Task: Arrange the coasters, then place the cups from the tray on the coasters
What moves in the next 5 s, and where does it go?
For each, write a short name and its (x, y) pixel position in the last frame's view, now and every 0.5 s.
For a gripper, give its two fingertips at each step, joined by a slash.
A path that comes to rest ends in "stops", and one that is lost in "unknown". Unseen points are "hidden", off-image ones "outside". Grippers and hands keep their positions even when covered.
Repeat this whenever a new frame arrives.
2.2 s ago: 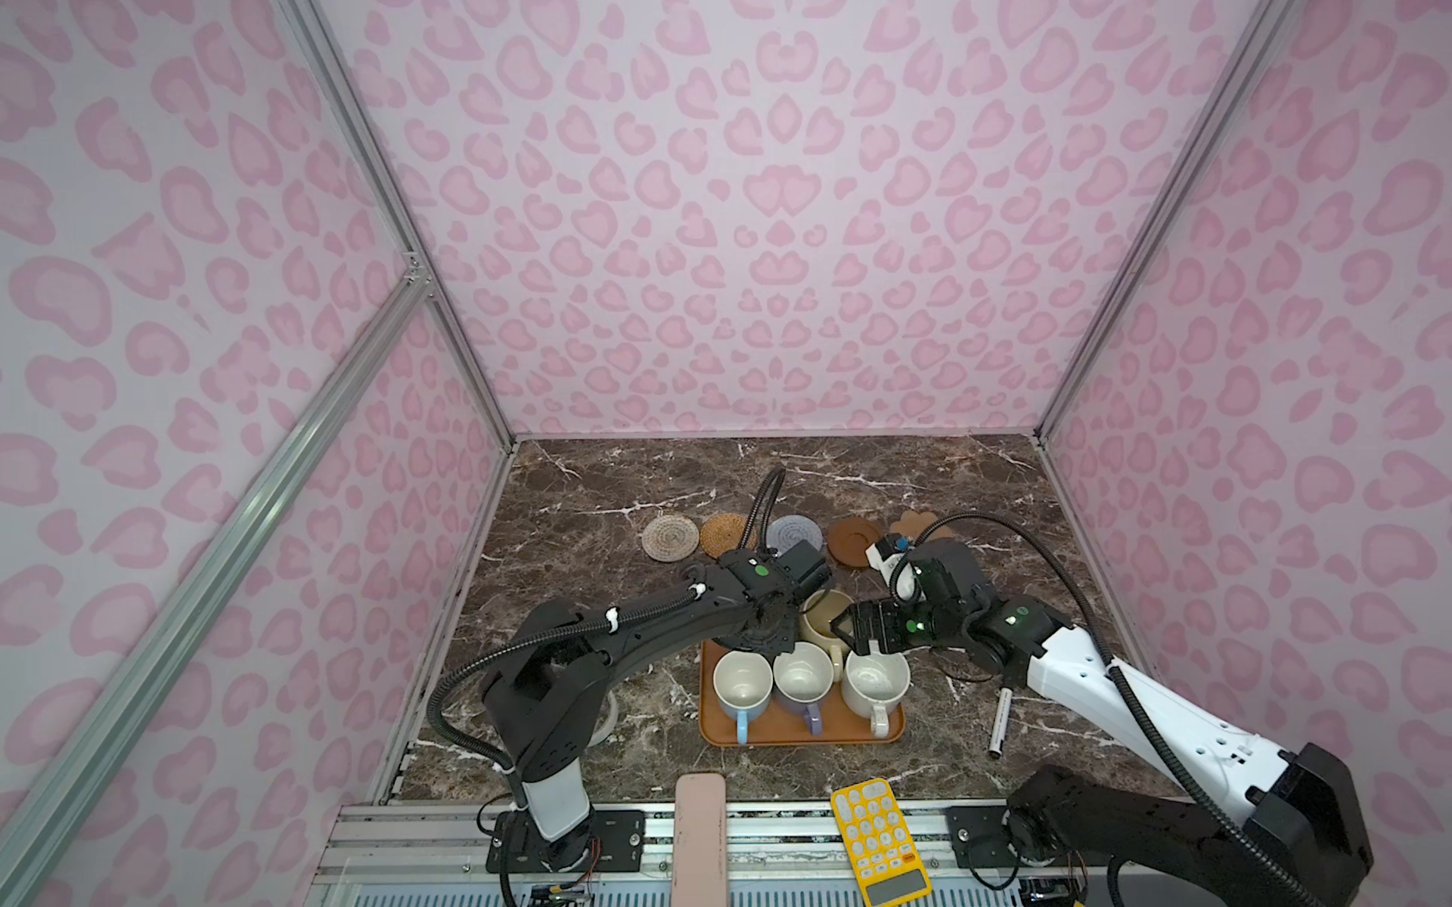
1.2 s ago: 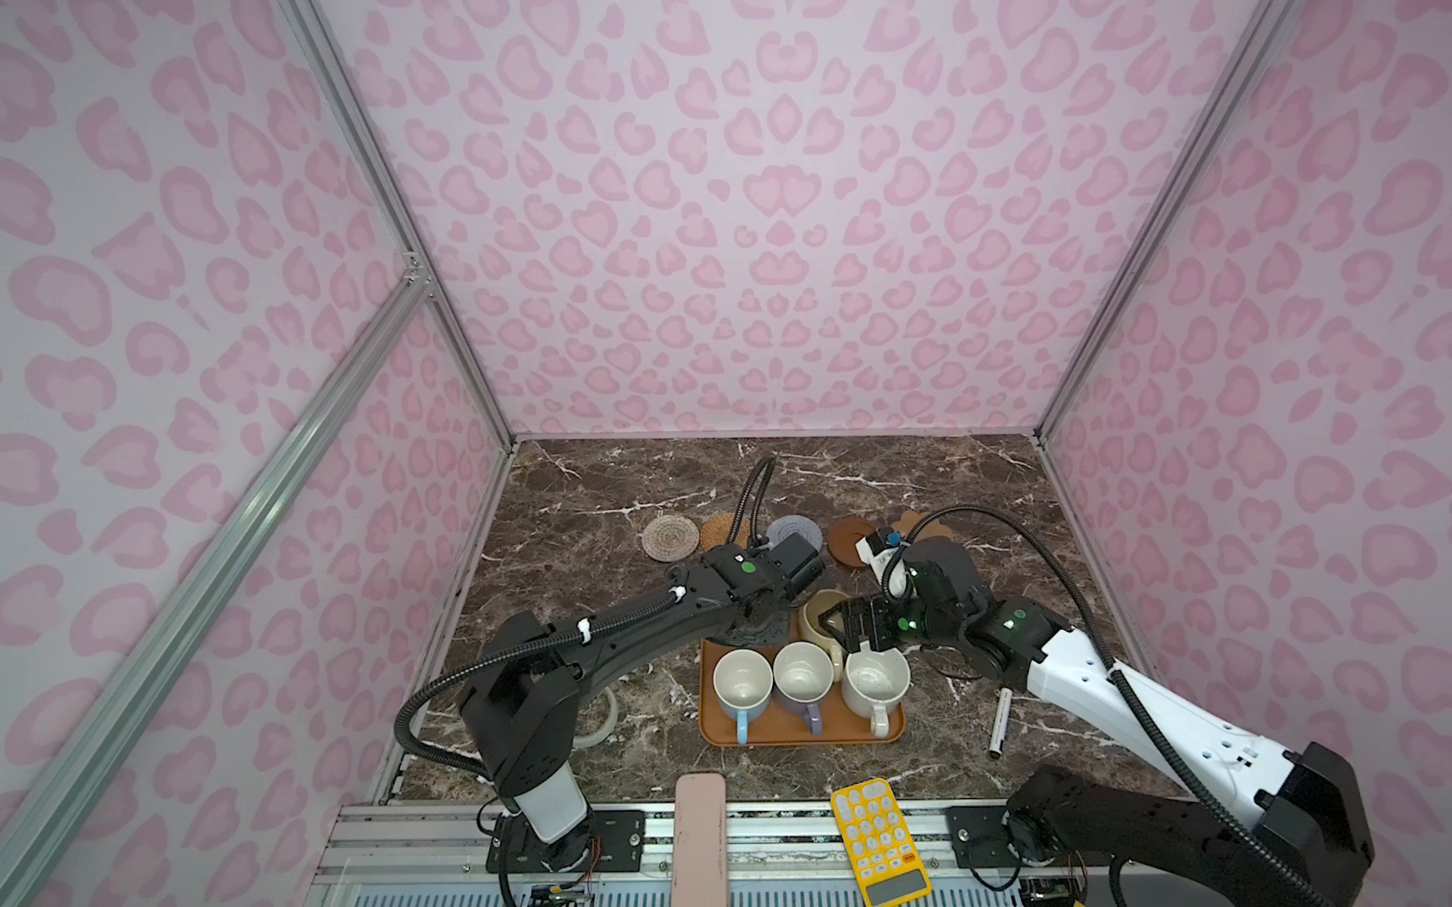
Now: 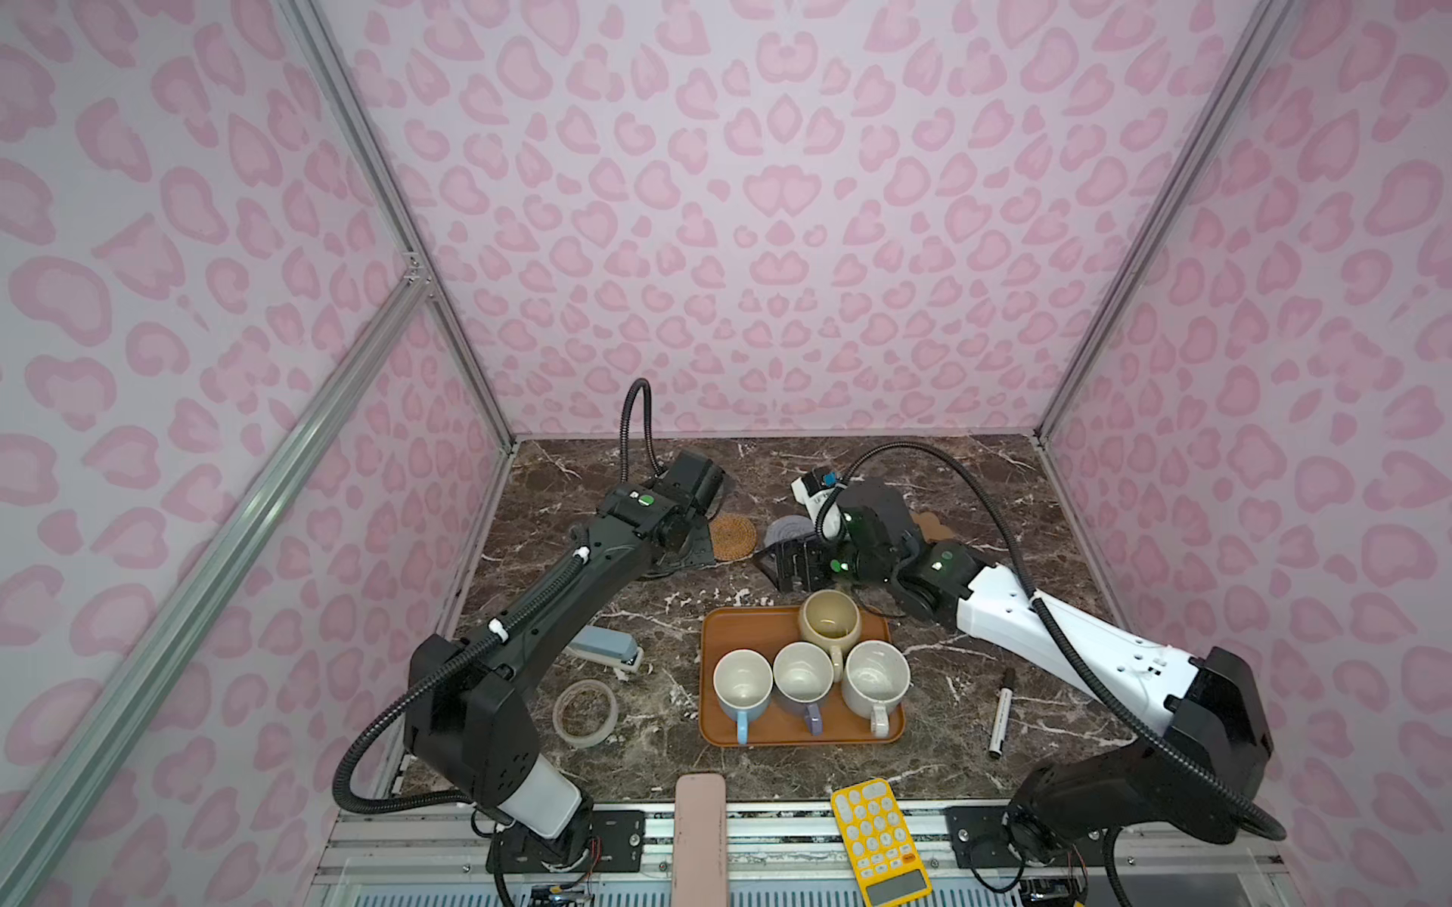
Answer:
robot's left gripper: (675, 553)/(684, 551) (663, 536)/(672, 534) (670, 520)/(678, 519) (668, 533)/(676, 532) (665, 540)/(673, 538) (665, 540)/(673, 538) (653, 546)/(683, 539) (632, 528)/(685, 511) (653, 532)/(709, 511) (726, 597)/(780, 583) (745, 618)/(799, 604)
robot's right gripper: (754, 560)/(800, 545) (721, 538)/(767, 527) (723, 536)/(769, 529) (728, 536)/(772, 532) (729, 538)/(773, 533) (730, 540)/(774, 536) (731, 541)/(775, 536) (745, 540)/(792, 532) (807, 574)/(850, 563) (836, 634)/(870, 621) (831, 651)/(855, 641)

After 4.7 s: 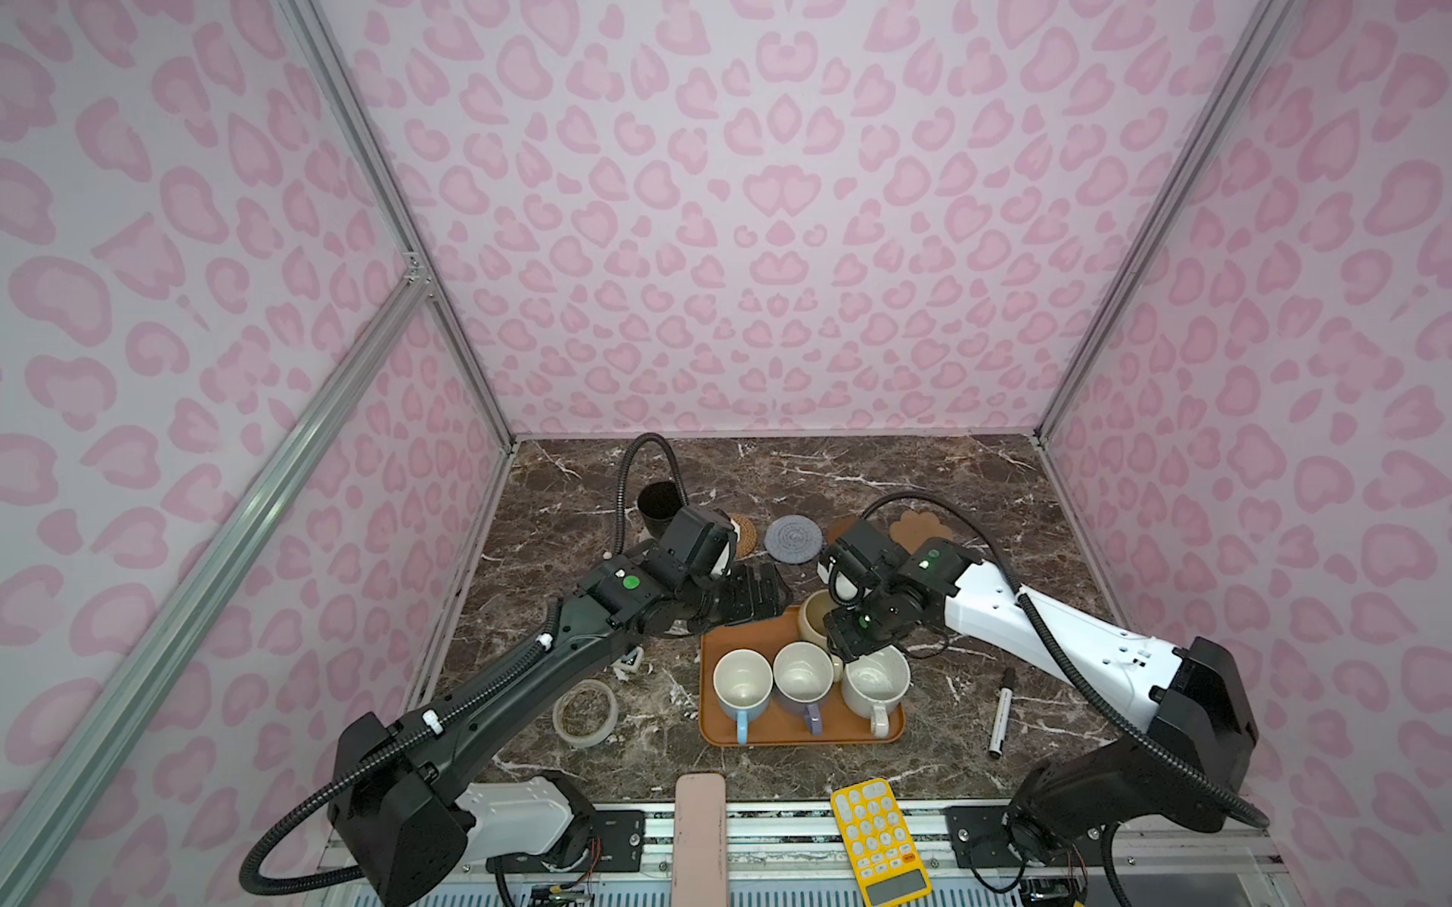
beige mug: (830, 624) (830, 624) (830, 619) (827, 616) (825, 615) (824, 614) (824, 614) (822, 609) (818, 593) (797, 553) (761, 528)
robot's left gripper: (737, 611)/(791, 597) (749, 619)/(804, 606) (749, 620)/(804, 606) (749, 618)/(803, 603) (745, 614)/(798, 598) (743, 612)/(796, 595) (745, 612)/(798, 594) (744, 612)/(797, 593) (739, 605)/(793, 586) (696, 576)/(746, 548) (675, 564)/(720, 534)
robot's right gripper: (831, 649)/(860, 636) (831, 651)/(852, 641) (829, 651)/(848, 642) (829, 653)/(846, 646) (833, 647)/(842, 644) (831, 640)/(839, 637) (831, 652)/(843, 646) (833, 647)/(838, 645) (828, 630)/(836, 627) (807, 588)/(815, 586) (765, 549)/(773, 548)

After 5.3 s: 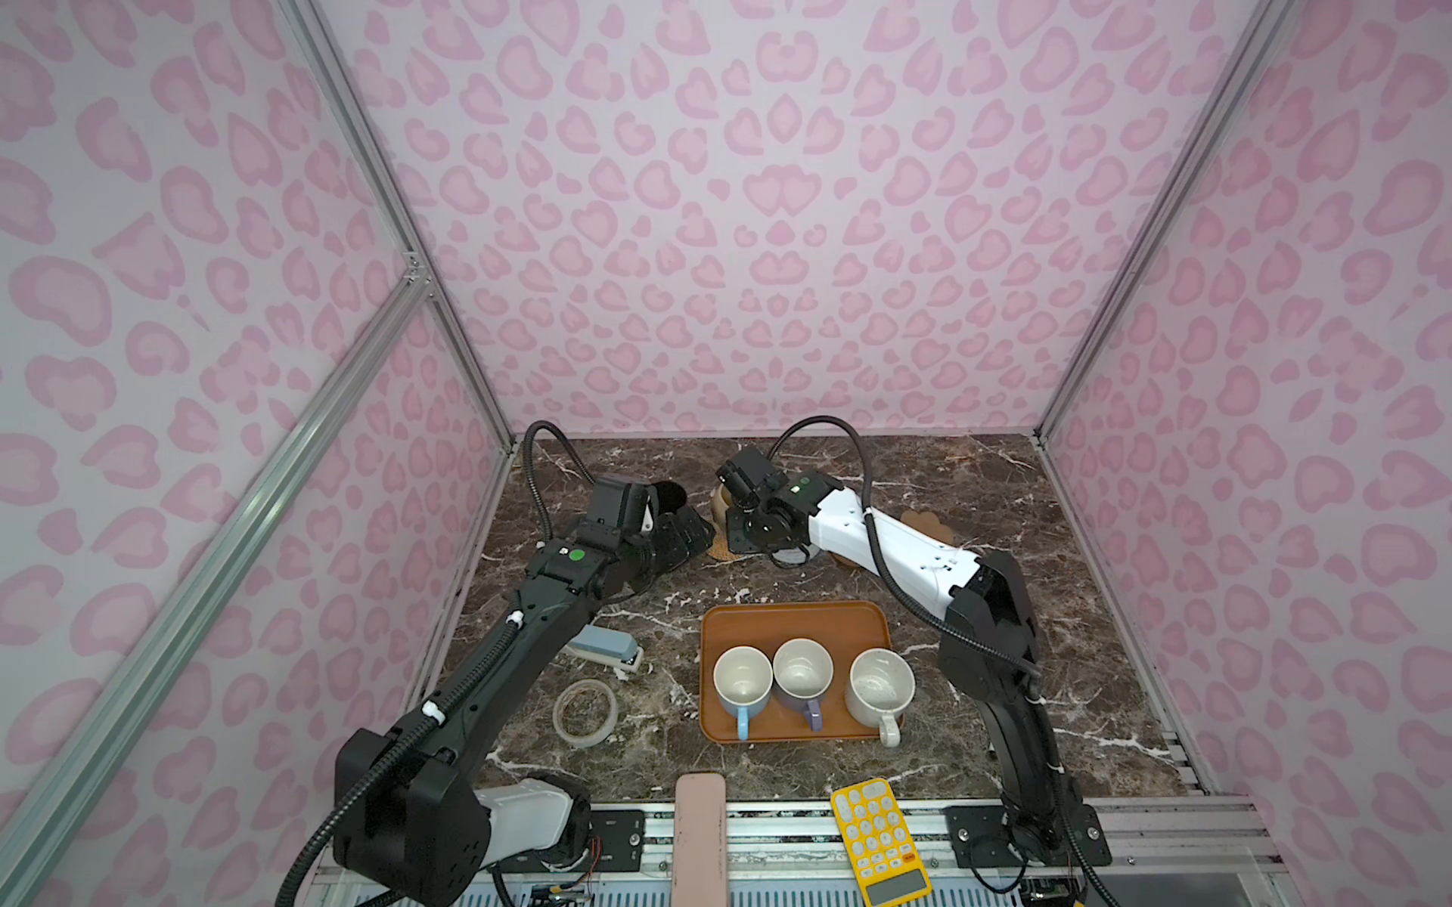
robot's left gripper: (669, 562)/(713, 530) (656, 565)/(699, 532) (653, 577)/(696, 545) (654, 578)/(697, 546) (653, 578)/(696, 545) (658, 581)/(703, 551) (690, 630)/(746, 610) (701, 692)/(763, 681) (702, 721)/(765, 714) (718, 717)/(755, 714) (732, 714)/(742, 713)
robot's right gripper: (742, 537)/(750, 537) (727, 541)/(735, 540) (727, 542)/(734, 541) (730, 548)/(737, 547) (726, 553)/(747, 551) (714, 548)/(769, 543) (769, 550)/(828, 545) (819, 612)/(874, 599) (833, 636)/(884, 623) (835, 646)/(884, 635) (834, 647)/(882, 638)

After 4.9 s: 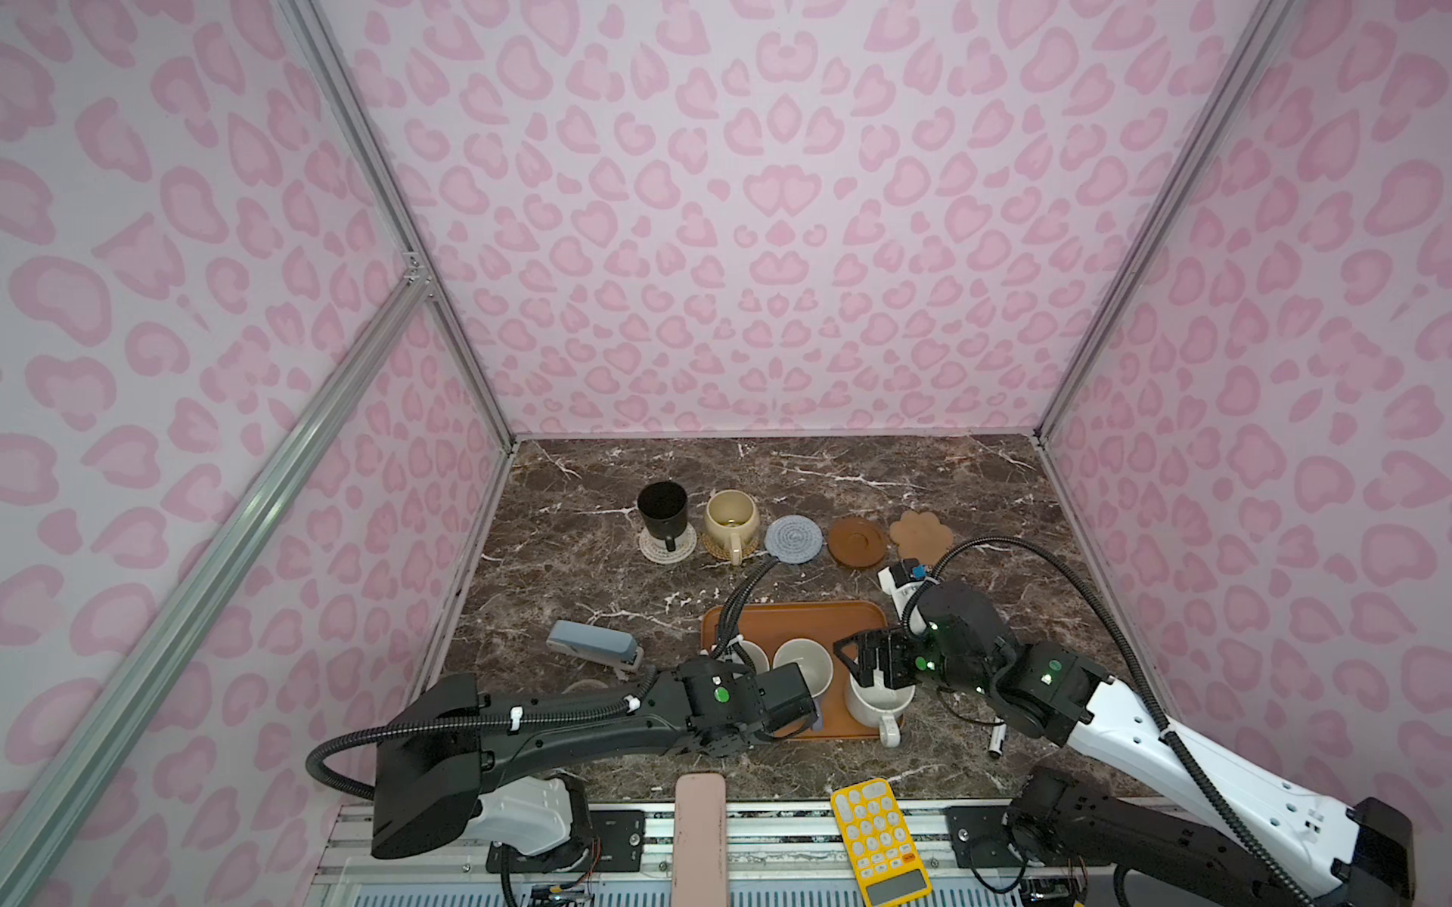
light blue mug: (740, 676) (734, 667) (732, 642) (731, 605) hidden hidden hidden hidden hidden hidden hidden
robot's left gripper: (730, 714)/(743, 713) (732, 710)/(741, 710) (728, 691)/(737, 690) (735, 620)/(744, 620) (787, 548)/(796, 547) (800, 529)/(808, 529) (798, 536)/(805, 536) (796, 540)/(803, 540) (795, 543)/(802, 543) (793, 542)/(806, 542) (780, 541)/(819, 539)
robot's right gripper: (835, 648)/(883, 639) (825, 652)/(871, 641) (818, 646)/(863, 634) (818, 603)/(863, 599) (843, 562)/(887, 569) (849, 565)/(892, 576) stops

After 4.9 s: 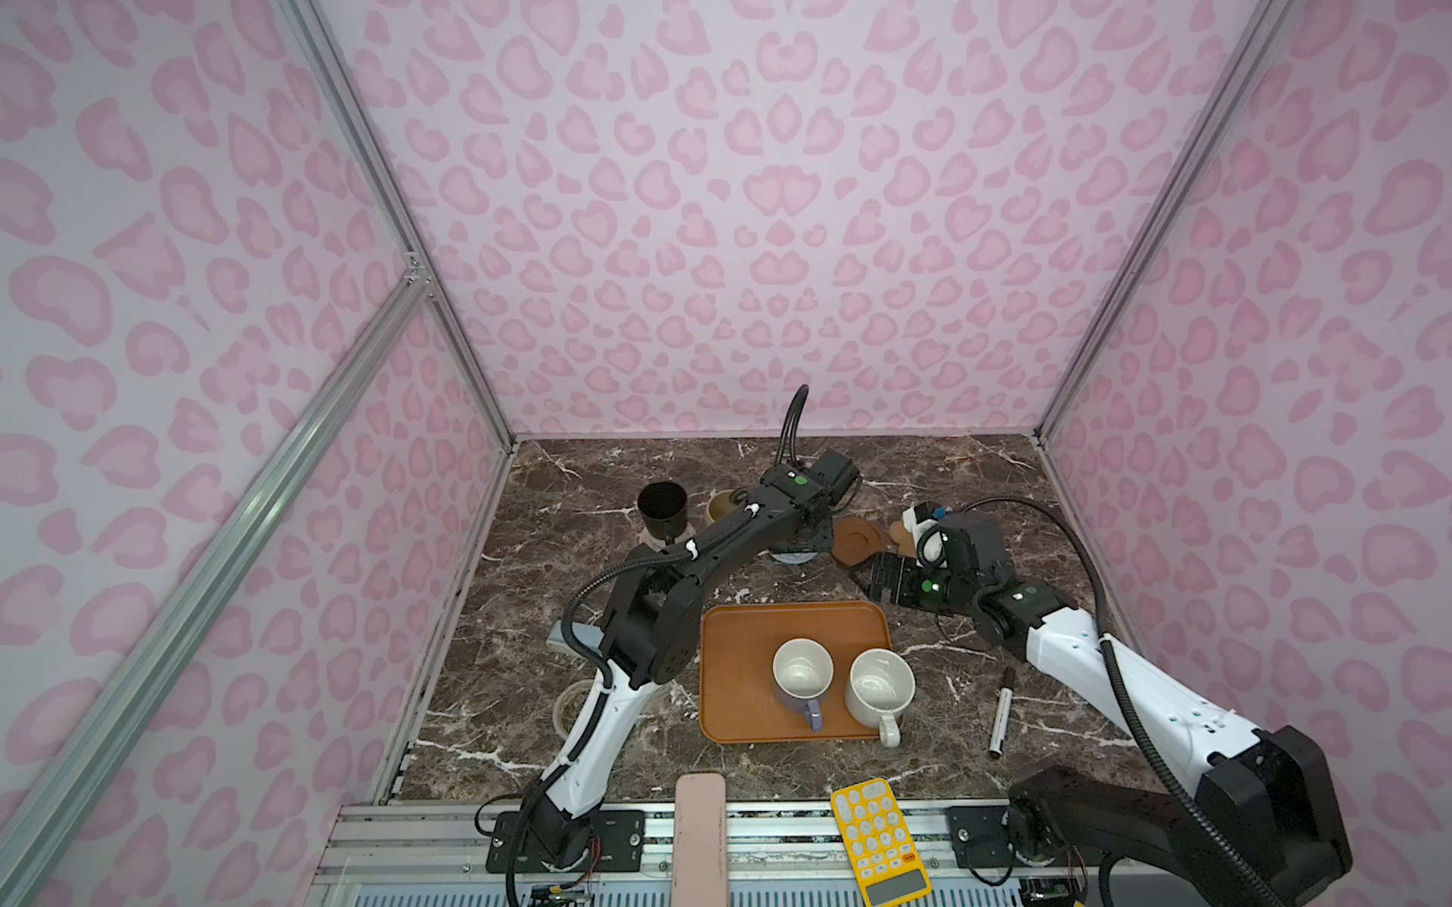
purple mug: (803, 676) (803, 676) (803, 676) (803, 676) (803, 676) (803, 676) (800, 675) (795, 673) (787, 671) (780, 668) (774, 650)
robot's left gripper: (784, 542)/(815, 540) (763, 510)/(822, 501) (725, 547)/(784, 534) (694, 614)/(754, 598) (697, 628)/(756, 611) (698, 637)/(756, 615) (696, 641)/(754, 618) (694, 642)/(751, 619) (693, 642)/(751, 619) (692, 641)/(749, 616) (678, 635)/(730, 606)
robot's right gripper: (851, 572)/(894, 582) (883, 561)/(934, 562) (886, 591)/(940, 585) (824, 702)/(874, 672) (796, 729)/(832, 707) (799, 726)/(823, 714) (802, 716)/(817, 708) (801, 711)/(814, 704) (801, 708)/(809, 703) (797, 708)/(804, 704) (787, 690)/(795, 686)

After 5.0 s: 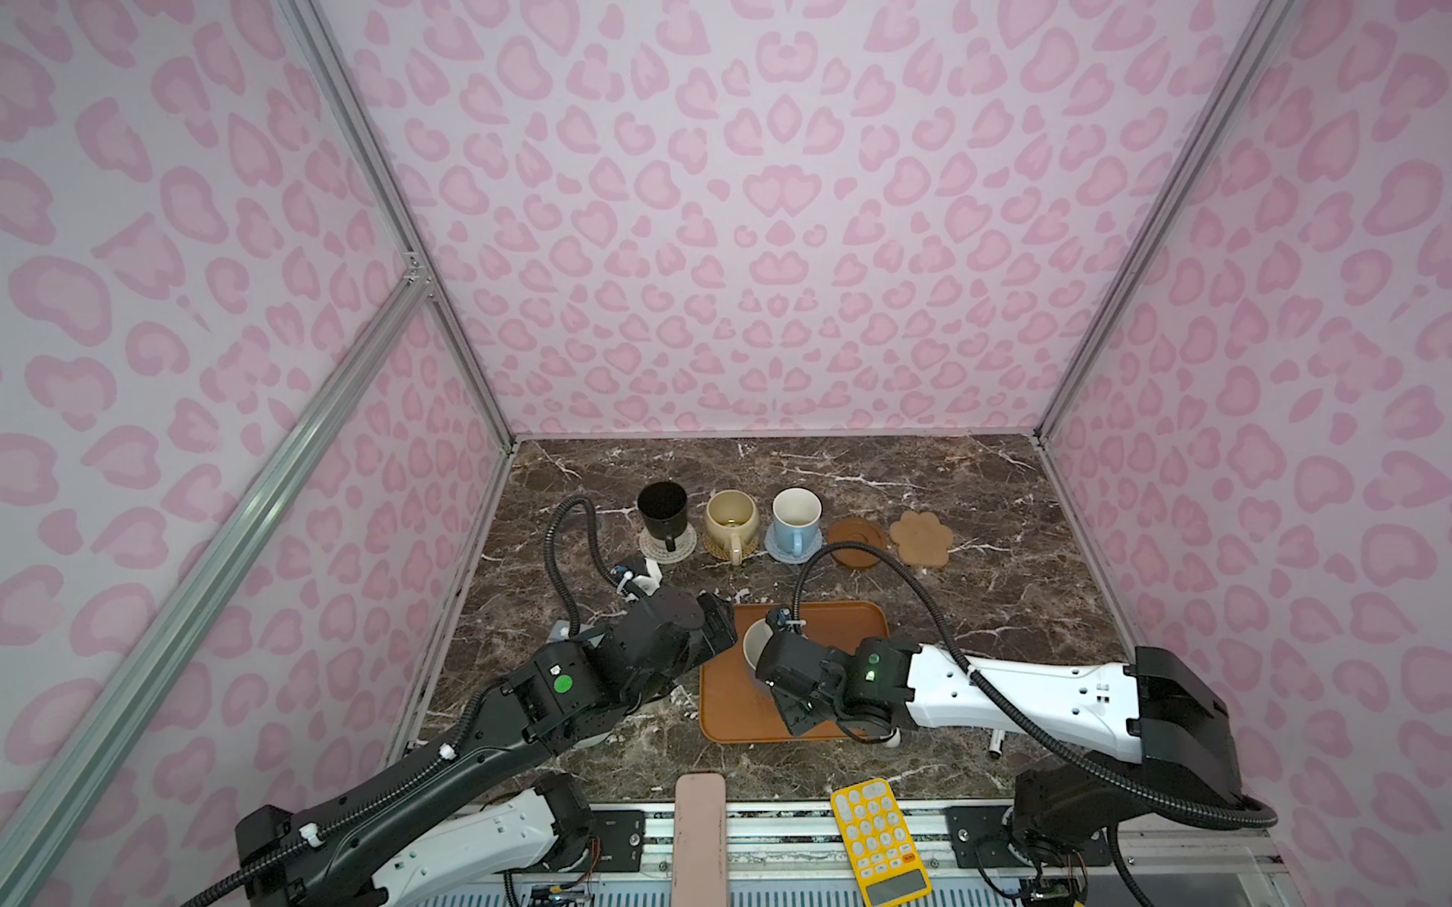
purple mug: (774, 653) (791, 609) (833, 564) (880, 532) (876, 522) (864, 522) stops
robot's left gripper: (678, 636)/(730, 607) (691, 608)/(742, 581) (737, 573)/(793, 554) (786, 545)/(841, 526) (801, 537)/(854, 517) (800, 541)/(853, 520) (798, 547)/(850, 526) (798, 549)/(849, 527) (797, 549)/(849, 528) (788, 553)/(840, 531) (769, 557)/(823, 545)
robot's right gripper: (788, 692)/(795, 688) (792, 652)/(800, 649) (837, 603)/(845, 601) (885, 569)/(893, 569) (868, 554)/(876, 554) (860, 553)/(867, 553) (861, 554)/(868, 554) (859, 554)/(867, 554) (853, 560)/(874, 560) (849, 544)/(905, 545) (900, 573)/(961, 570)

